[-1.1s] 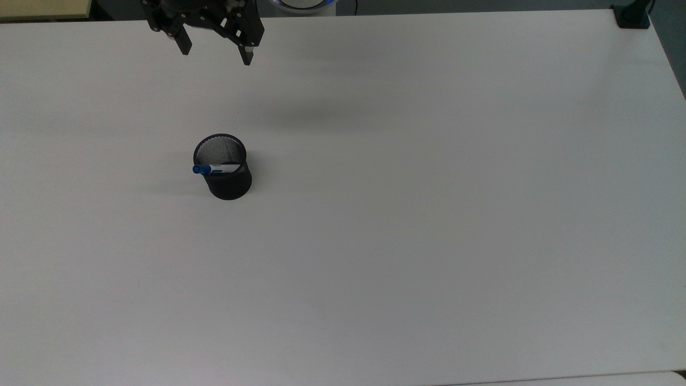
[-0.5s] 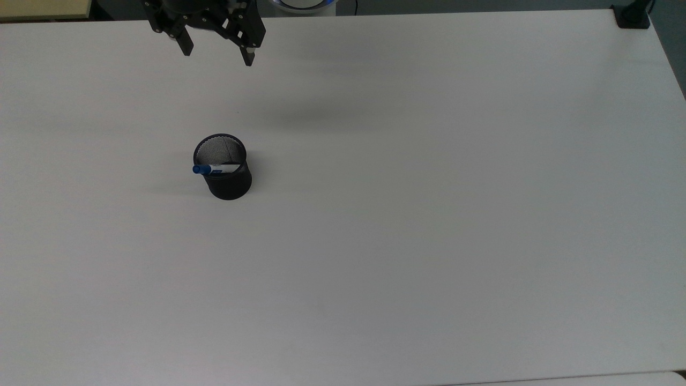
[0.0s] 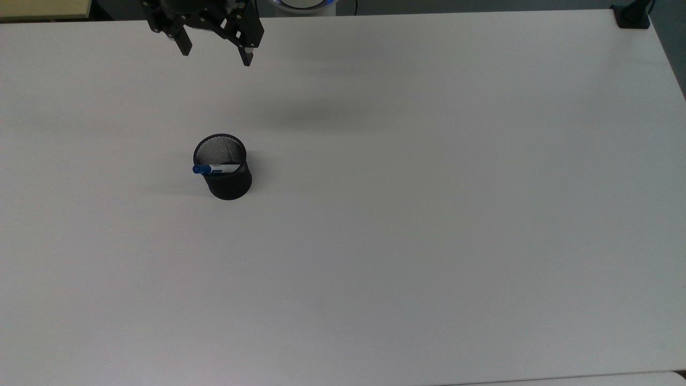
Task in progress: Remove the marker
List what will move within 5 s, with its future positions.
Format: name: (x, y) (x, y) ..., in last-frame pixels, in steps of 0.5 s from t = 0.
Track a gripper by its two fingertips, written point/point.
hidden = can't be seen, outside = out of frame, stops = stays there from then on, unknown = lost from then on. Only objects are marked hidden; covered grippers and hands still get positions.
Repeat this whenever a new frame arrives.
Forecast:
blue and white marker: (219, 168) (219, 168) (219, 168) (219, 168) (219, 168) (219, 168) (221, 168) (221, 168) (226, 170) (233, 150) (238, 115)
gripper: (191, 54)/(246, 62) (165, 78)/(214, 87) (166, 131)/(204, 140) (170, 145)/(201, 156) (172, 161)/(199, 174) (175, 163)/(199, 175) (180, 164)/(205, 178) (194, 169)/(221, 184) (205, 178)/(217, 184) (201, 177)/(209, 181) (195, 126)/(205, 130)

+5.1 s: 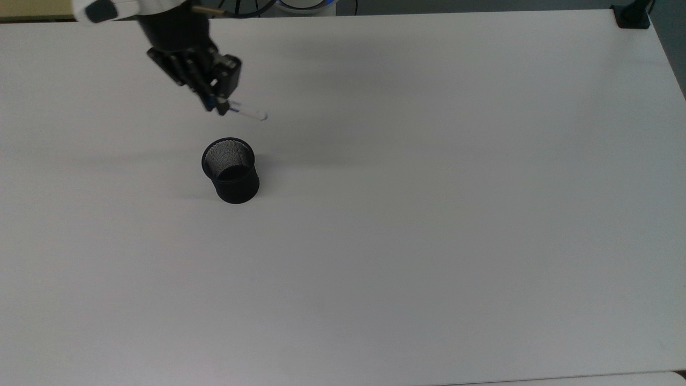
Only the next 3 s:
blue and white marker: (239, 108) (280, 105) hidden hidden (325, 122) stops
gripper: (210, 112)/(220, 114) (303, 127)/(313, 129) (335, 140)/(345, 140) (327, 149)/(353, 150) (281, 130)/(331, 136) (218, 97)/(273, 104) (205, 93)/(262, 99)

